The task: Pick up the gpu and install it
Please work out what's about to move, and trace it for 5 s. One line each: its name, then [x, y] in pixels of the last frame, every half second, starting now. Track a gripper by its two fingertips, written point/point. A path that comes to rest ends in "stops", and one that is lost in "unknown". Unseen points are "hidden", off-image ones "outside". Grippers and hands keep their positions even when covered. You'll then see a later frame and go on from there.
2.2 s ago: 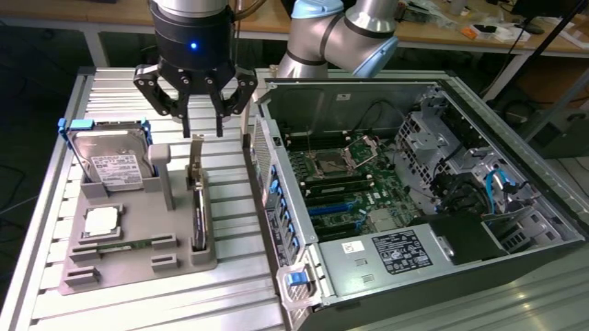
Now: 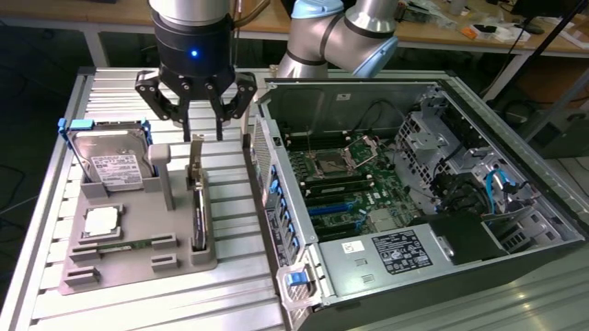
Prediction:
gripper: [218, 135]/[190, 136] [218, 135]/[190, 136] [218, 136]/[190, 137] [218, 137]/[190, 138] [218, 137]/[190, 138] [218, 137]/[190, 138] [218, 137]/[190, 138] [218, 140]/[190, 141] [219, 147]/[191, 148] [219, 153]/[191, 154] [219, 158]/[192, 159]

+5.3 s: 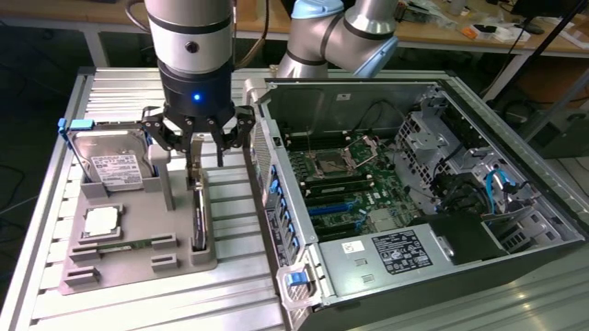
gripper: [219, 161]/[192, 162] [219, 165]/[192, 167] [217, 169]/[191, 171] [215, 174]/[189, 176] [214, 182]/[189, 183] [215, 192]/[190, 194] [216, 202]/[190, 204] [214, 206]/[189, 208] [213, 207]/[188, 209] [212, 207]/[190, 209] [206, 208]/[195, 209]

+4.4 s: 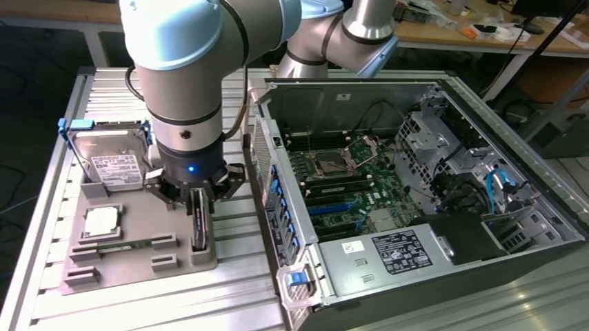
gripper: [213, 207]/[189, 209] [206, 208]/[195, 209] [206, 208]/[195, 209] [206, 208]/[195, 209] [206, 207]/[195, 208] [206, 205]/[195, 206] [206, 202]/[194, 203] [206, 198]/[194, 199] stops

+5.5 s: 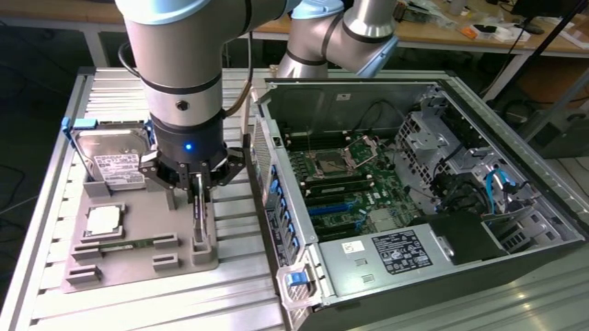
graphics card with metal bracket: [198, 198] [198, 195] [197, 193] [197, 191] [197, 189] [197, 186] [196, 184] [196, 182] stops
gripper: [206, 196]/[194, 197] [206, 196]/[194, 197] [205, 193]/[193, 194] [205, 190]/[193, 191] [205, 186]/[192, 187] [204, 183]/[192, 184] [204, 181]/[192, 182] [204, 178]/[191, 179] stops

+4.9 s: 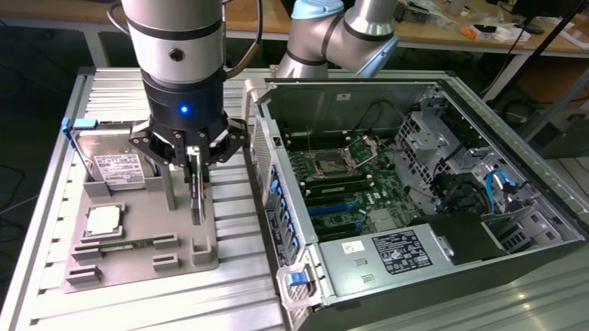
graphics card with metal bracket: [196, 179] [196, 177] [195, 174] [195, 172] [195, 167] stops
gripper: [204, 176]/[191, 176] [204, 176]/[191, 176] [204, 174]/[191, 175] [203, 166]/[190, 167] [203, 159]/[189, 160] stops

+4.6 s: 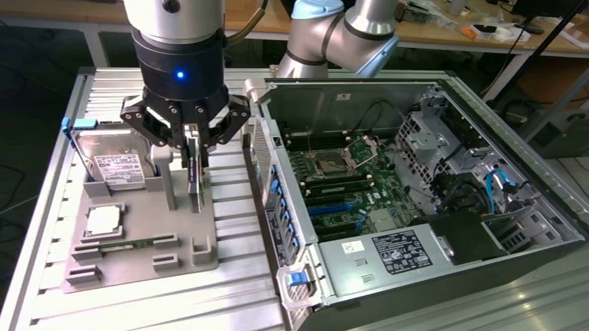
graphics card with metal bracket: [194, 166] [194, 167] [194, 168] [194, 168] [194, 168] [192, 143] [206, 132] [231, 131] [251, 130] [270, 129] [290, 128]
gripper: [203, 161]/[189, 161] [203, 161]/[189, 162] [203, 162]/[189, 163] [203, 162]/[189, 163] [203, 163]/[189, 163] [201, 132]/[185, 133] [213, 125]/[197, 125] [234, 124]/[219, 124] [255, 123]/[241, 124] [279, 123]/[265, 123] [297, 122]/[283, 123]

